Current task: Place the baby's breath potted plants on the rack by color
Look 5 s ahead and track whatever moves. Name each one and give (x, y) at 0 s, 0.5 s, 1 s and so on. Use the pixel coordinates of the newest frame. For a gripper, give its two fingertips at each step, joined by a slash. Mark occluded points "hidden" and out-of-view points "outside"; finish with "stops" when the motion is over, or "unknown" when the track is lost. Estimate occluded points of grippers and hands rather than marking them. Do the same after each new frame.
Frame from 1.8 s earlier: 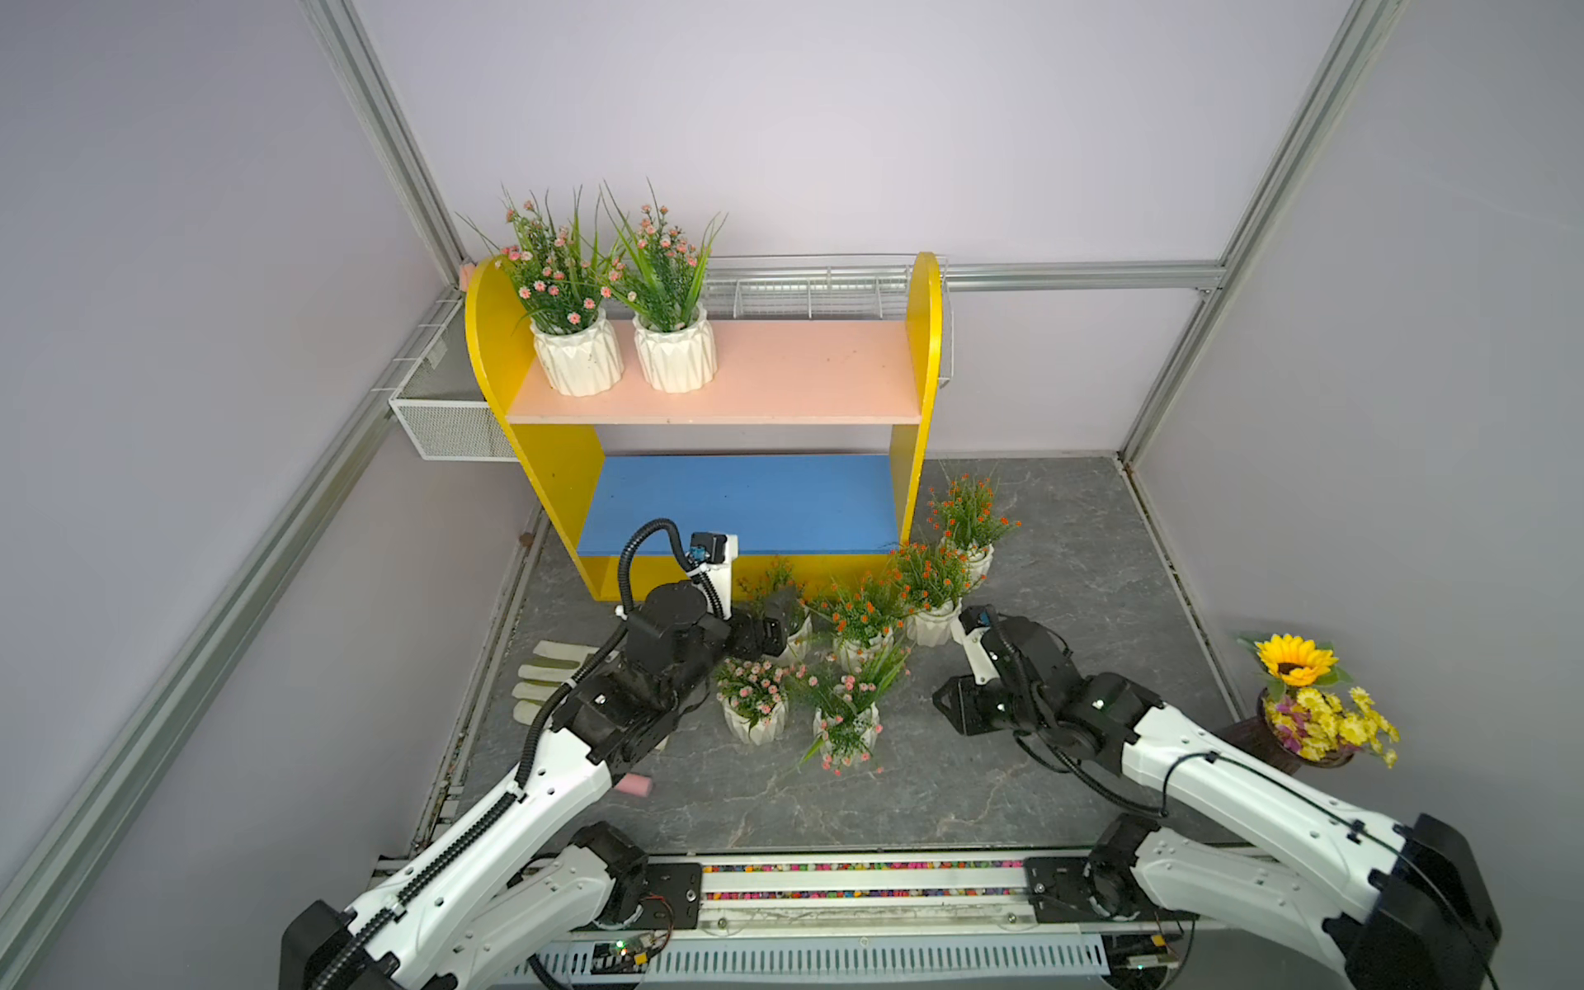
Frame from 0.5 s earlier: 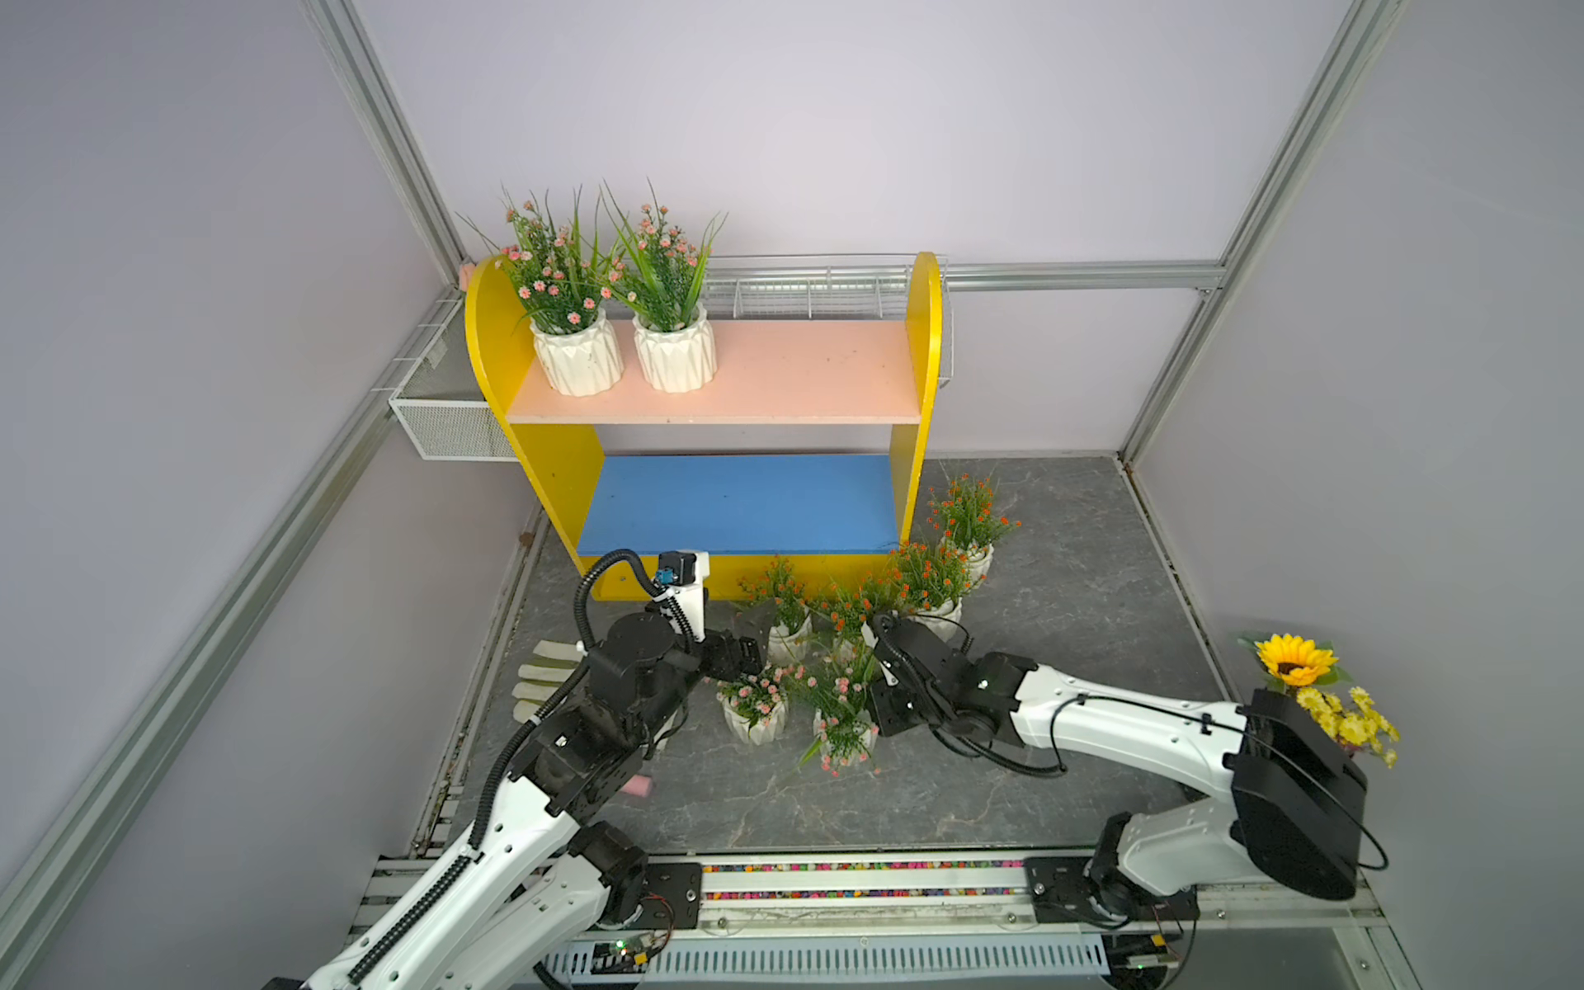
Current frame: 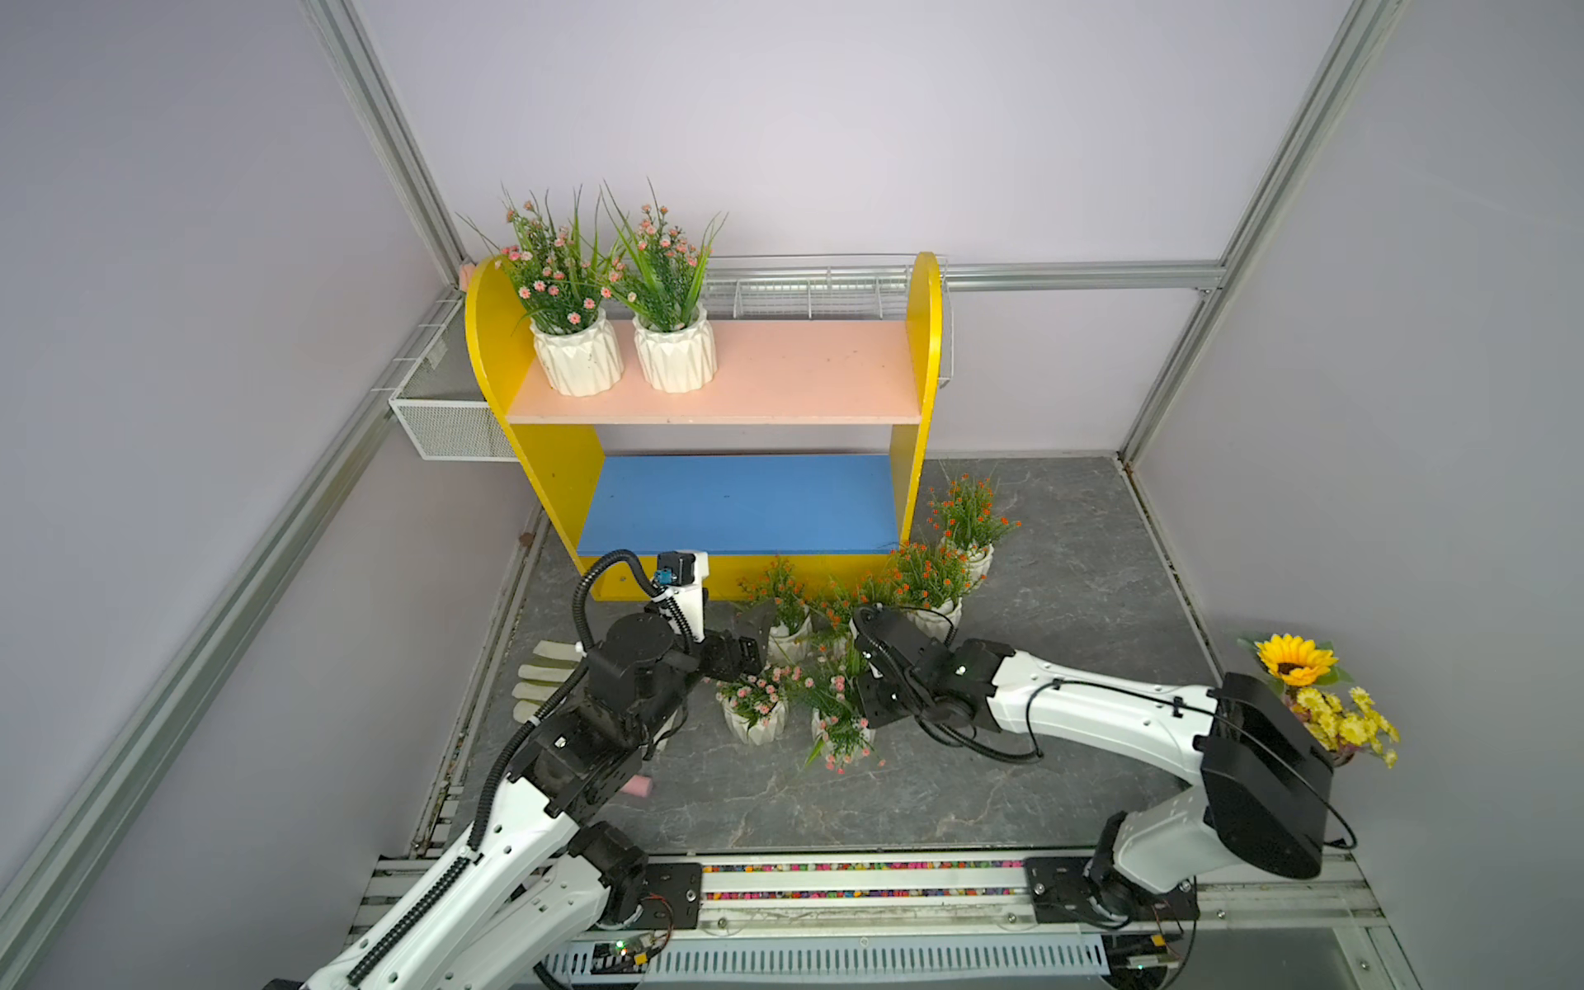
pink baby's breath in white pot: (839, 710) (839, 708) (859, 698) (907, 677) (928, 666) (927, 671) (915, 669) (908, 678) stops
left gripper: (738, 629)/(765, 639) (738, 629)/(765, 639) (743, 621)/(775, 629) (778, 625)/(818, 635) (833, 674)/(870, 696) (851, 681)/(888, 708) (874, 681)/(914, 713) (881, 686)/(921, 723) stops
right gripper: (851, 705)/(851, 691) (851, 700)/(851, 691) (871, 691)/(871, 681) (925, 672)/(925, 662) (950, 659)/(950, 649) (949, 661)/(949, 651) (935, 661)/(935, 652) stops

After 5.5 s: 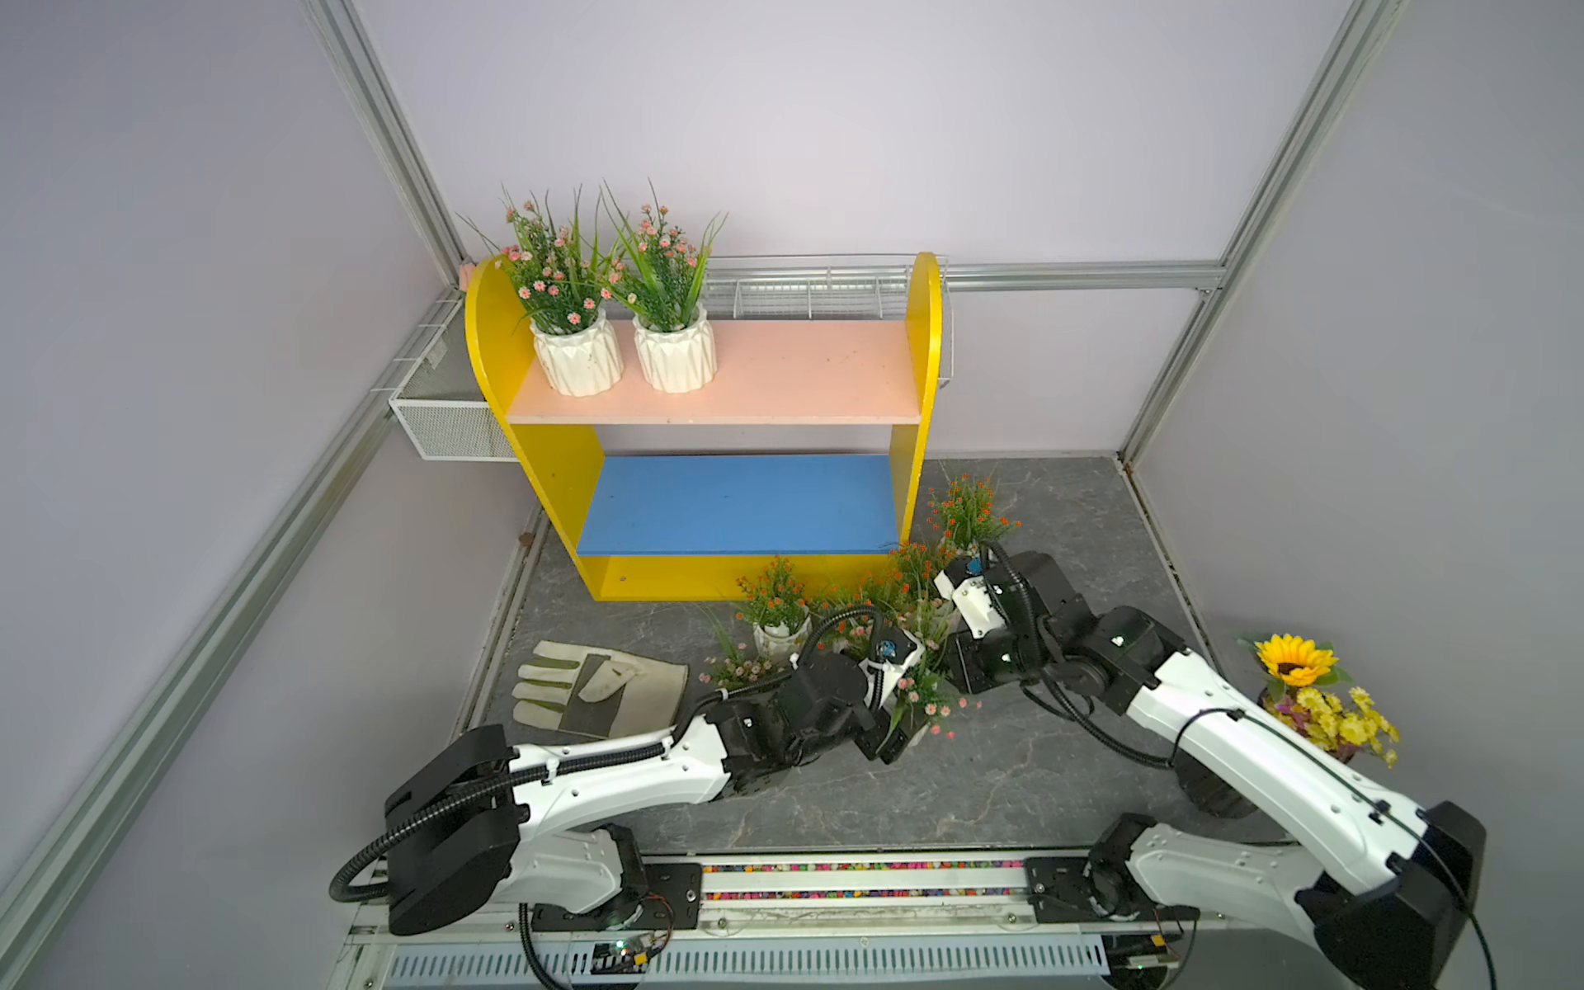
pink baby's breath in white pot: (906, 688) (893, 674) (868, 592) (840, 493) (803, 391) (787, 340) (776, 319) stops
left gripper: (886, 688)/(921, 718) (872, 676)/(908, 699) (844, 600)/(888, 618) (813, 508)/(866, 522) (777, 414)/(836, 421) (762, 354)/(823, 355) (752, 334)/(816, 334) (745, 329)/(812, 329) stops
right gripper: (933, 671)/(931, 656) (985, 662)/(986, 650) (993, 672)/(996, 659) (990, 685)/(995, 673) stops

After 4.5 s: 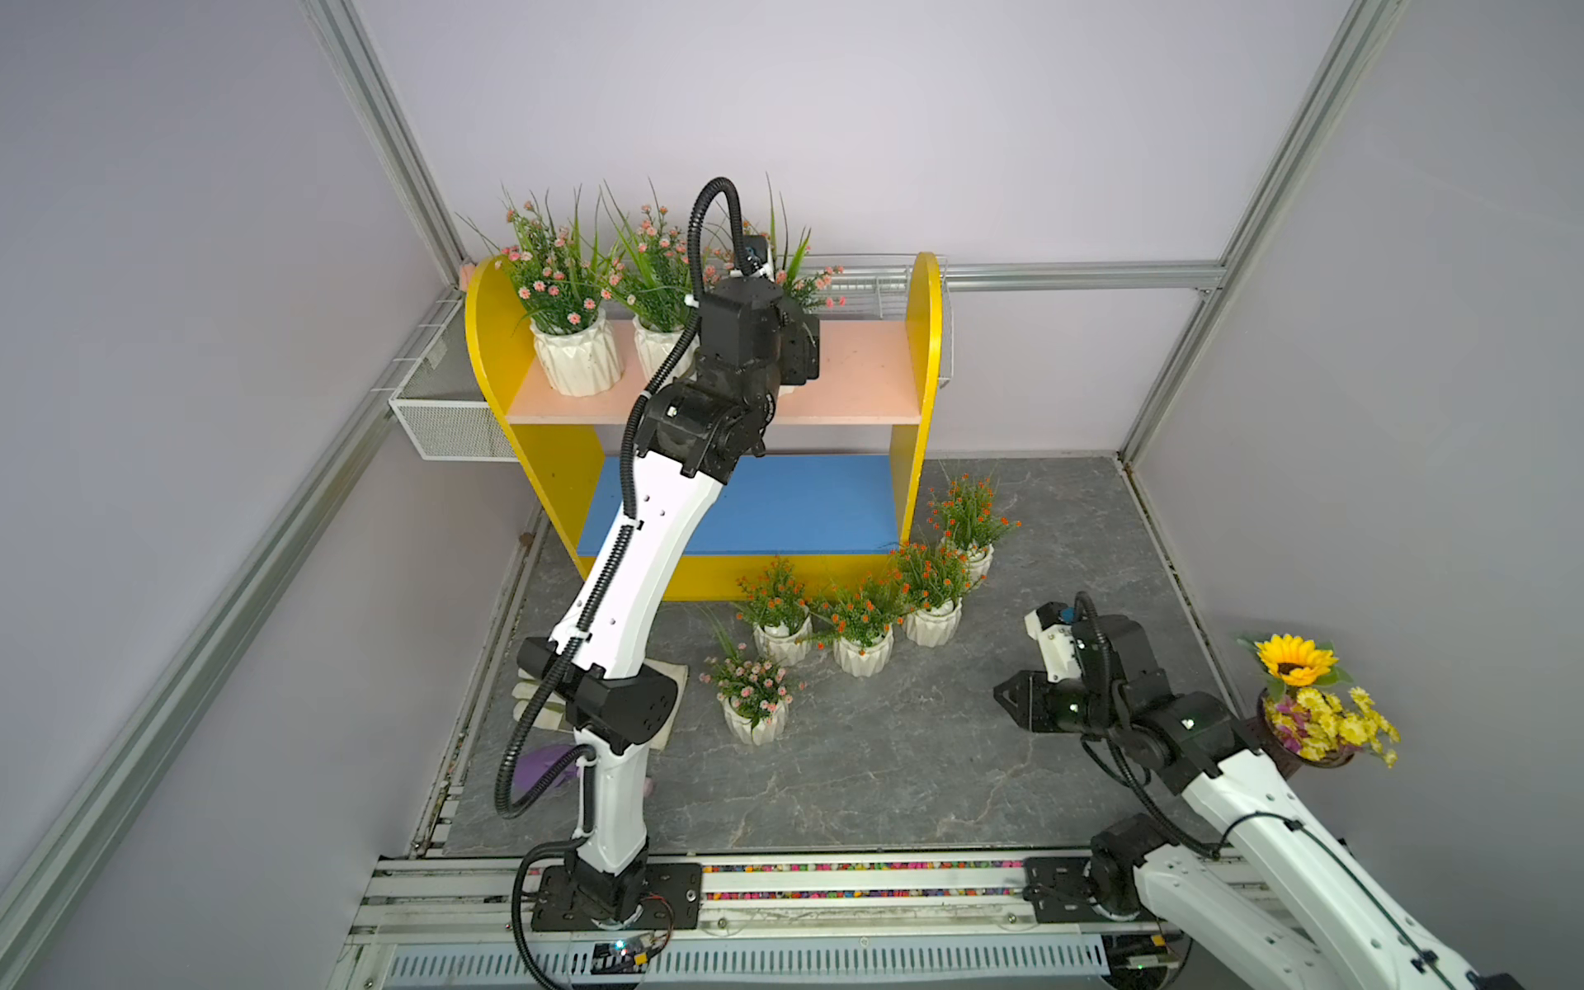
left gripper: (745, 329)/(814, 329) (740, 322)/(819, 319) (738, 346)/(814, 342) (738, 445)/(799, 443) (728, 567)/(773, 568) (703, 622)/(742, 629) (691, 629)/(731, 639) stops
right gripper: (993, 695)/(997, 683) (993, 695)/(997, 683) (991, 695)/(996, 683) (958, 698)/(963, 686) (890, 703)/(894, 691) (812, 703)/(814, 691) (777, 695)/(778, 683) (761, 693)/(761, 681) stops

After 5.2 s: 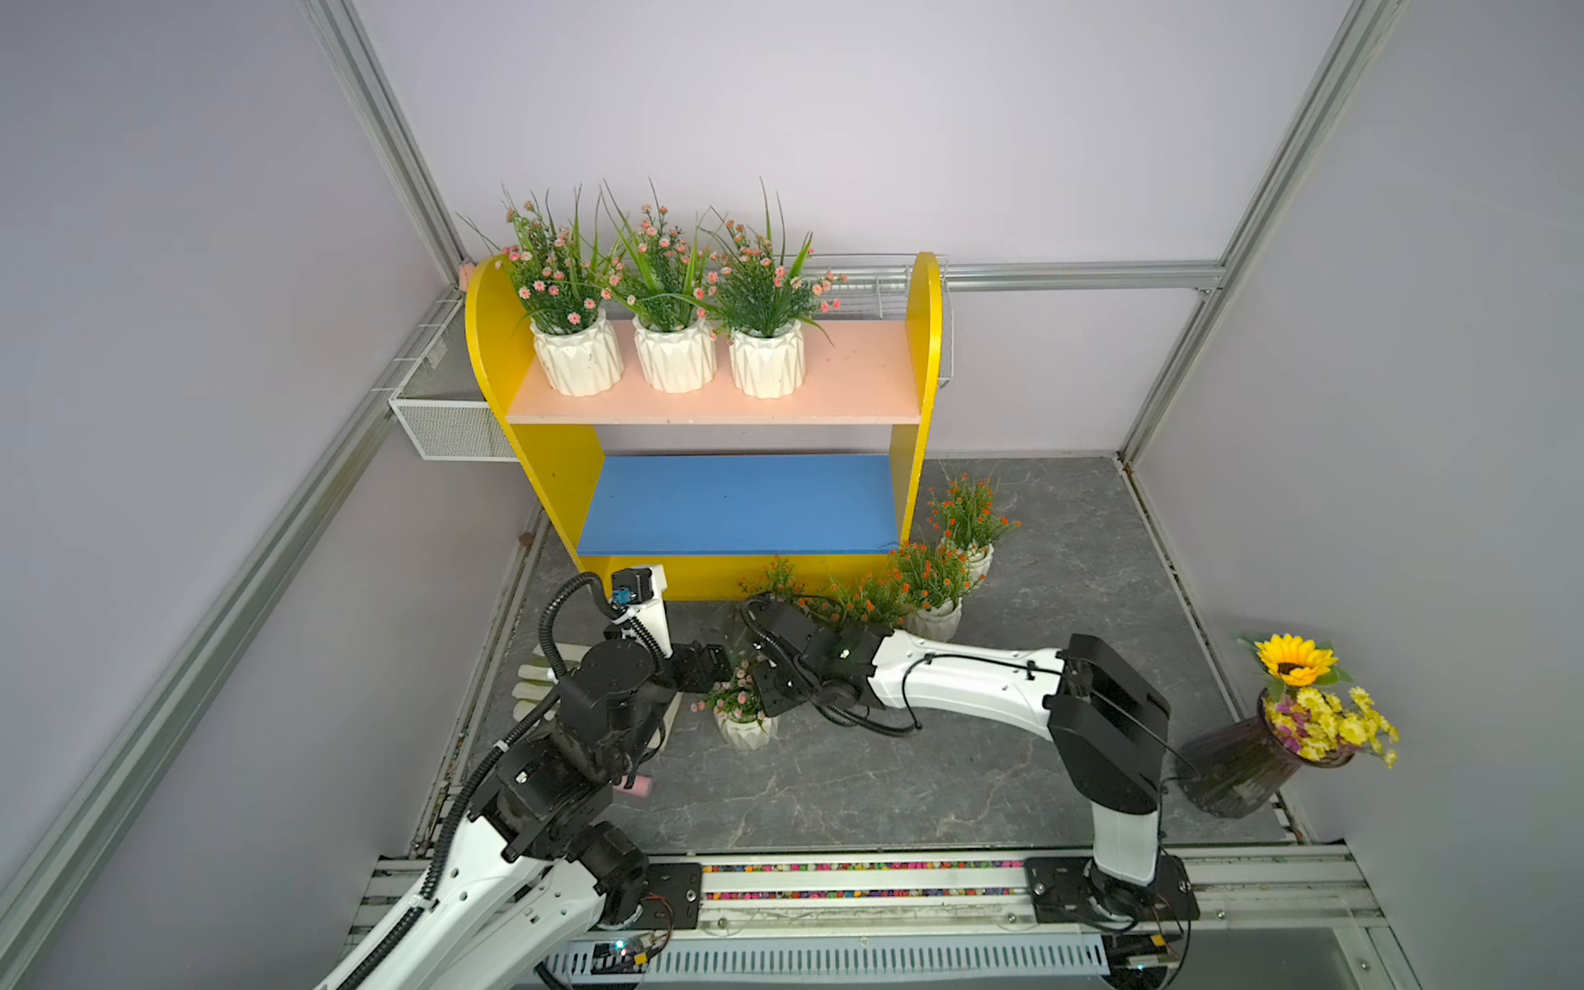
pink baby's breath in white pot: (743, 705) (778, 711) (821, 719) (869, 730) (875, 727) (877, 721) (920, 710) (926, 700) (924, 690) (916, 686) (911, 690)
left gripper: (688, 634)/(728, 643) (700, 632)/(740, 643) (721, 628)/(761, 640) (747, 624)/(787, 634) (752, 629)/(792, 641) (755, 630)/(795, 643) (778, 637)/(817, 654) (814, 657)/(852, 681) (853, 681)/(891, 713) (884, 688)/(924, 721) (891, 688)/(933, 723)
right gripper: (750, 695)/(750, 686) (791, 703)/(791, 693) (837, 711)/(837, 701) (886, 720)/(886, 710) (893, 720)/(893, 710) (894, 714)/(894, 704) (939, 705)/(939, 695) (948, 694)/(948, 684) (948, 683)/(948, 673) stops

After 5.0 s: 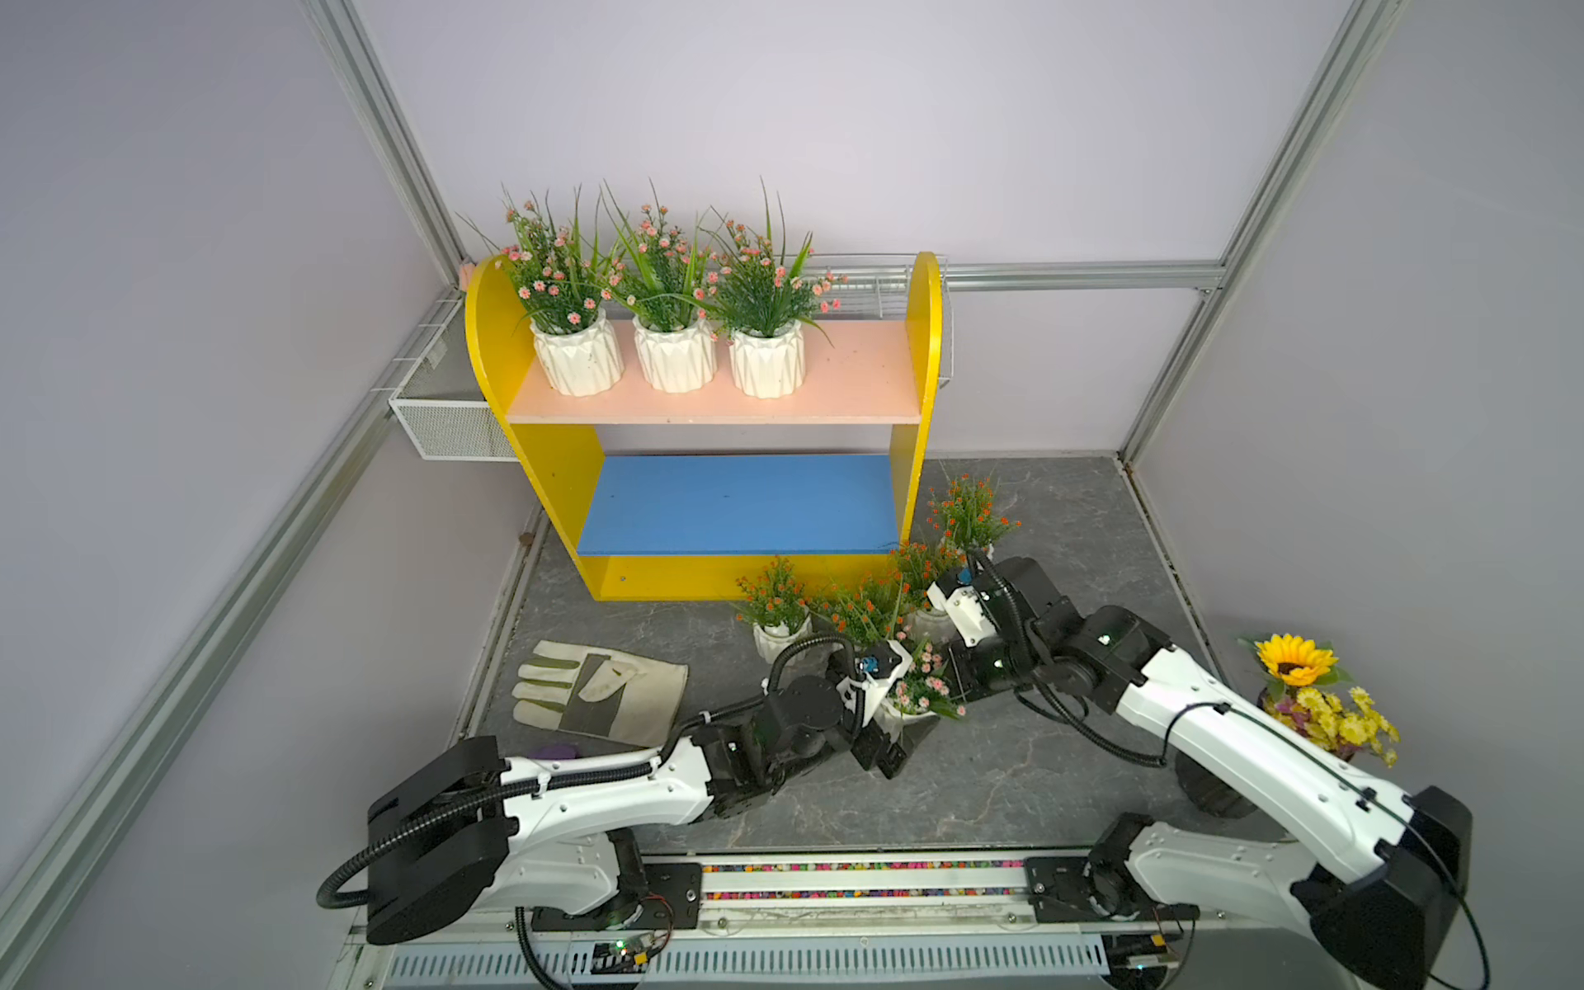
pink baby's breath in white pot: (911, 691) (908, 693) (908, 695) (902, 694) (904, 666) (900, 592) (888, 482) (893, 403) (879, 359) (872, 335) (867, 324)
left gripper: (891, 688)/(933, 723) (894, 686)/(936, 720) (894, 689)/(932, 722) (887, 692)/(922, 723) (886, 670)/(922, 694) (877, 598)/(917, 619) (860, 492)/(912, 507) (863, 413)/(922, 425) (846, 373)/(906, 382) (837, 347)/(900, 354) (832, 336)/(898, 341)
right gripper: (936, 681)/(936, 671) (933, 681)/(933, 671) (935, 682)/(935, 669) (944, 670)/(945, 655) (965, 686)/(968, 673) (970, 710)/(973, 698) stops

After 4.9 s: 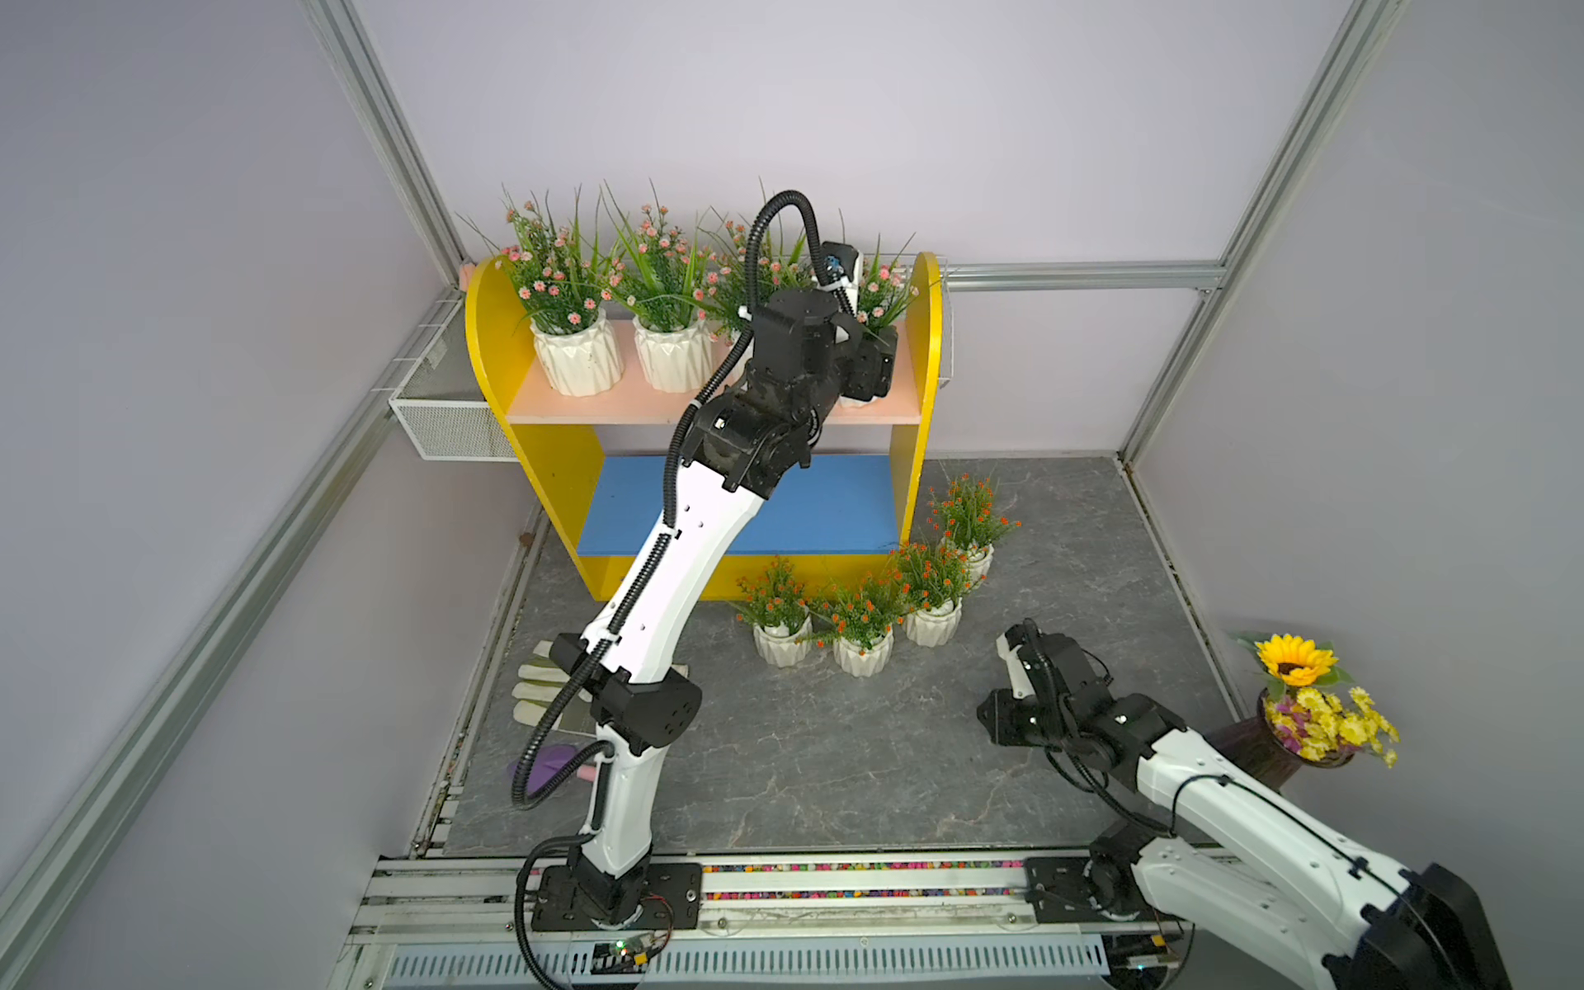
left gripper: (832, 337)/(896, 342) (832, 333)/(902, 338) (832, 330)/(909, 335) (832, 329)/(911, 334) (828, 335)/(905, 340) (815, 370)/(888, 375) (776, 476)/(833, 479) (760, 574)/(806, 581) (751, 617)/(792, 627) (745, 626)/(785, 637) (741, 626)/(781, 639)
right gripper: (978, 715)/(980, 703) (978, 715)/(981, 703) (978, 715)/(982, 703) (978, 715)/(983, 703) (978, 715)/(983, 703) (978, 715)/(983, 703) (967, 703)/(972, 690) (931, 667)/(935, 654) (902, 644)/(904, 630) (879, 633)/(882, 618) (872, 631)/(875, 618)

